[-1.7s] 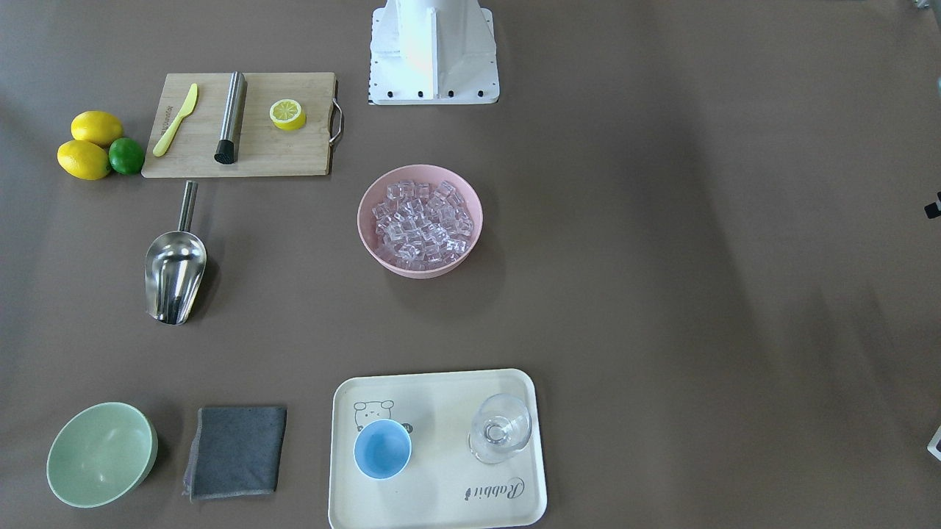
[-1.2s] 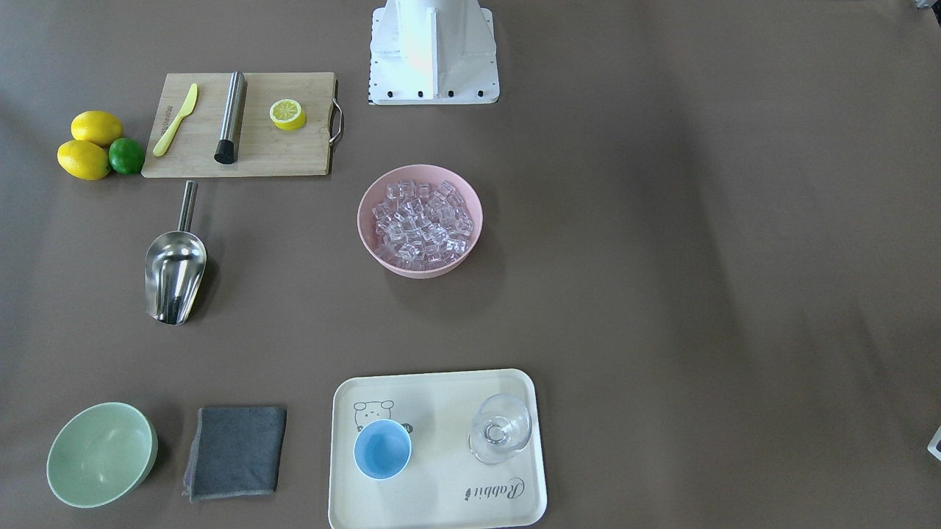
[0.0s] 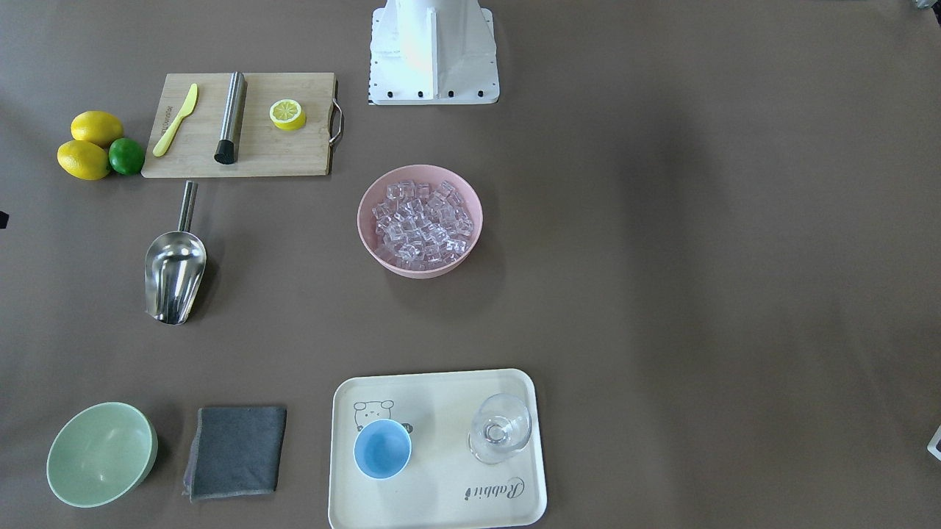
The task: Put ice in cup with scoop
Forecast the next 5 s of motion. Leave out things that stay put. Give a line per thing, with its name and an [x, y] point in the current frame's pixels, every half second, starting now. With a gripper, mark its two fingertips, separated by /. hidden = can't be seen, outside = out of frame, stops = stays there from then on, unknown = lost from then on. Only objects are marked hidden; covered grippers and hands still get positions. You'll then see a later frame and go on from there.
metal scoop: [178, 262] [178, 262] [178, 262] [178, 262] [178, 262] [178, 262] [177, 262] [153, 263] [106, 268] [59, 273] [39, 277]
robot's left gripper: outside outside outside/[937, 189] [926, 214]/[874, 200] [805, 251]/[757, 217] [682, 259]/[645, 217] [599, 236]/[571, 195] [562, 243]/[540, 202] [552, 229]/[533, 187] [541, 221]/[523, 179] [530, 245]/[510, 204]
robot's right gripper: [6, 223]/outside [133, 221]/[81, 219] [185, 204]/[136, 199] [205, 198]/[156, 192] [215, 202]/[166, 196] [223, 213]/[175, 207] [204, 214]/[185, 212] [199, 208]/[187, 206] [149, 205]/[135, 206] [94, 212]/[79, 213] [67, 212]/[52, 213]

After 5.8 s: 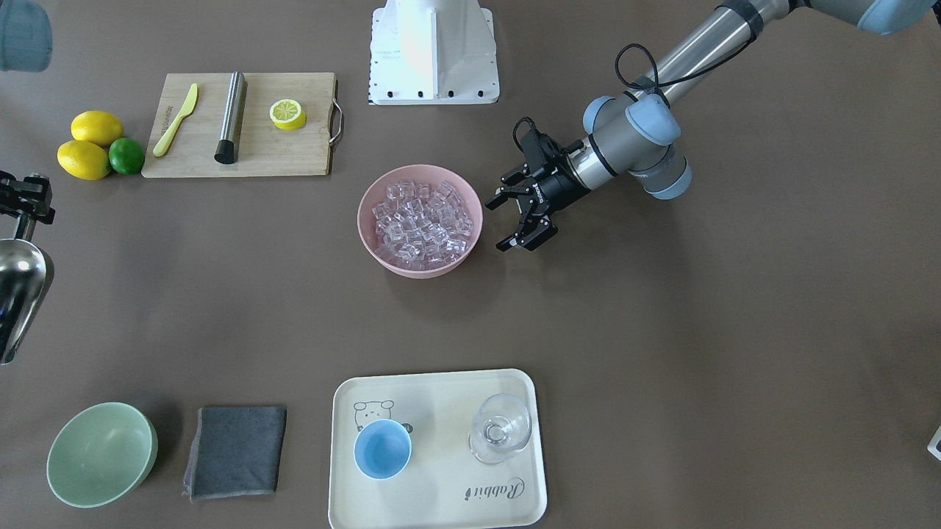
metal scoop: [13, 284] [10, 285] [7, 286] [15, 287] [50, 289] [84, 290] [162, 264] [221, 229] [244, 200] [268, 177] [294, 193]
robot's left gripper: [493, 255]/[481, 217] [488, 265]/[475, 226] [478, 269]/[465, 229] [469, 265]/[455, 224] [459, 251]/[447, 210] stops
robot's right gripper: [53, 217]/[37, 217] [32, 219]/[15, 221] [36, 218]/[20, 219] [40, 219]/[24, 221] [41, 221]/[25, 223] [74, 227]/[57, 231] [162, 215]/[148, 224] [189, 198]/[179, 209] [173, 158]/[167, 171] [201, 160]/[198, 174] [233, 175]/[230, 189]

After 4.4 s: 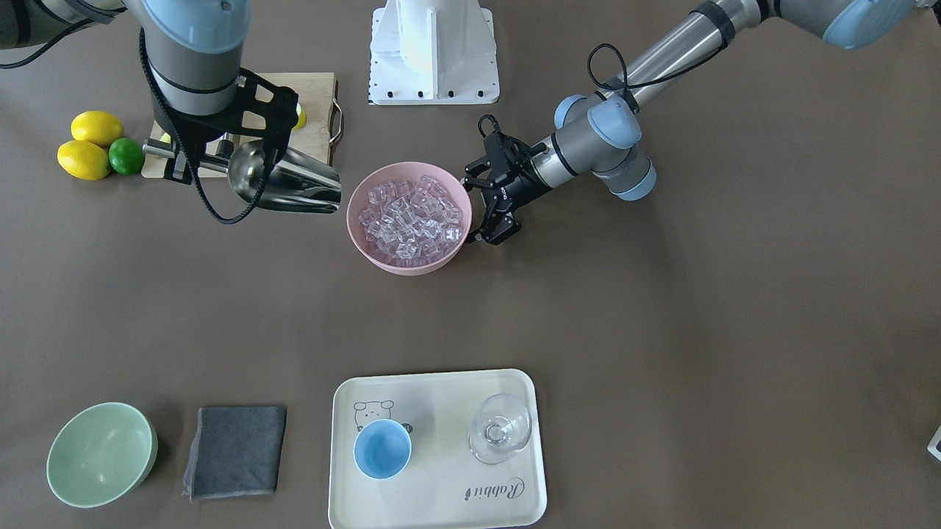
metal scoop: [265, 175] [290, 191] [314, 204] [320, 204] [327, 203] [335, 204] [351, 209] [363, 214] [367, 217] stops
robot's right gripper: [196, 158]/[192, 172] [229, 174]/[226, 188] [248, 179]/[246, 193] [255, 174]/[253, 188] [255, 174]/[254, 188] [269, 177]/[267, 190] [291, 185]/[289, 198] [308, 194]/[307, 207] [324, 204]/[322, 216] [325, 207]/[324, 219] [317, 210]/[315, 221]

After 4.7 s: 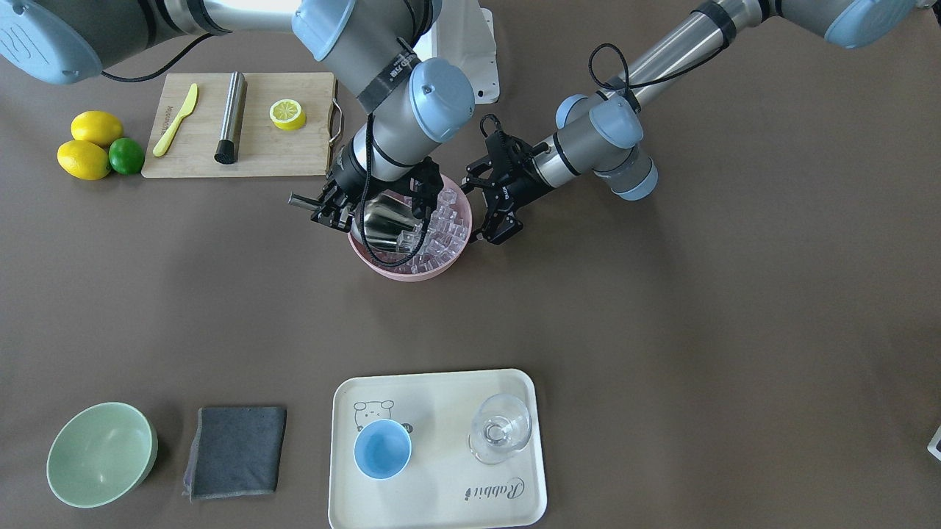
metal scoop: [373, 222] [373, 220] [372, 217] [376, 212] [379, 207] [382, 203] [384, 205] [385, 206] [375, 219] [324, 273] [272, 327]
clear ice cubes: [418, 232] [419, 229] [421, 226] [422, 223] [423, 220] [422, 218] [415, 218] [408, 219] [392, 231] [340, 289] [288, 346]
robot's right gripper: [320, 207]/[319, 218] [315, 212]/[313, 223] [320, 208]/[319, 219] [311, 198]/[308, 208] [319, 199]/[316, 210] [331, 195]/[328, 205] [337, 190]/[333, 200] [347, 185]/[341, 195] [327, 202]/[319, 212] [254, 233]/[242, 243] [239, 271]/[226, 280]

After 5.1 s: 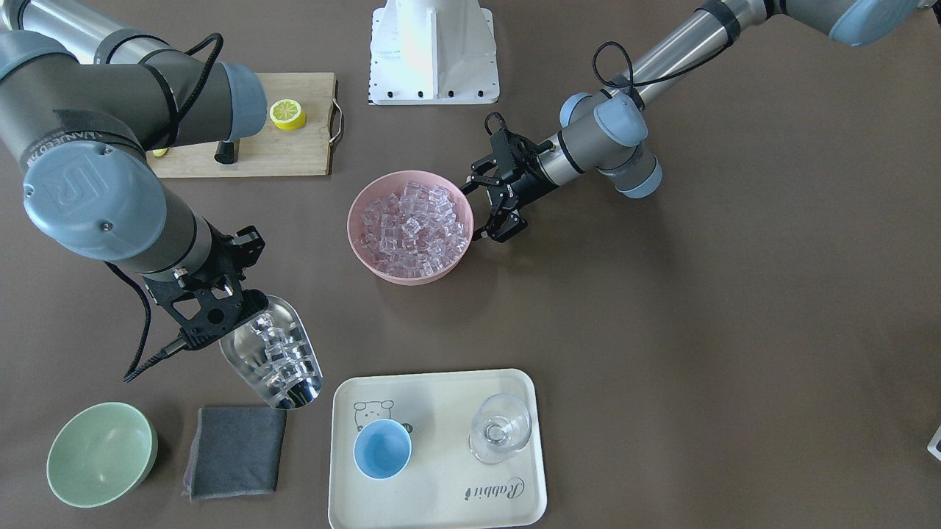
metal scoop: [262, 338] [276, 349] [293, 357] [331, 345] [335, 349] [329, 357] [331, 366] [338, 375] [348, 383] [325, 390] [300, 397]
clear ice cubes: [278, 357] [292, 370] [309, 381] [349, 373] [354, 380] [349, 390] [353, 403] [365, 420] [381, 443] [386, 447] [389, 450]
robot's left gripper: [464, 246]/[452, 205] [467, 244]/[455, 203] [471, 243]/[459, 202] [499, 248]/[486, 205] [548, 269]/[530, 223] [577, 288]/[554, 243] [587, 297]/[561, 252] [612, 308]/[582, 265] [710, 324]/[667, 285] [819, 317]/[764, 293] [909, 292]/[849, 283]
robot's right gripper: [242, 273]/[228, 281] [251, 277]/[237, 285] [264, 282]/[249, 290] [301, 271]/[287, 279] [300, 269]/[287, 277] [291, 277]/[277, 286] [291, 286]/[277, 295] [296, 293]/[281, 301] [298, 298]/[283, 307] [298, 301]/[283, 311] [272, 311]/[256, 321]

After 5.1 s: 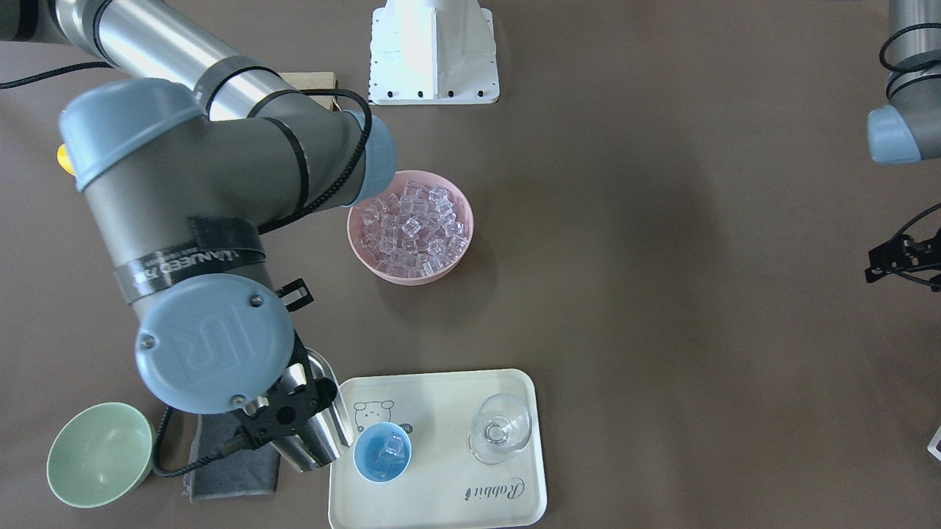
metal scoop: [296, 398] [205, 350] [198, 323] [198, 297] [198, 271] stops
robot's left gripper: [927, 282]/[867, 275] outside/[920, 215] outside outside outside stops
robot's right gripper: [261, 310]/[244, 319] [211, 269]/[193, 274] [162, 216]/[145, 218] [188, 215]/[174, 215] [218, 216]/[205, 215] [218, 215]/[205, 214] [228, 220]/[187, 219] [165, 253]/[103, 253] outside outside outside

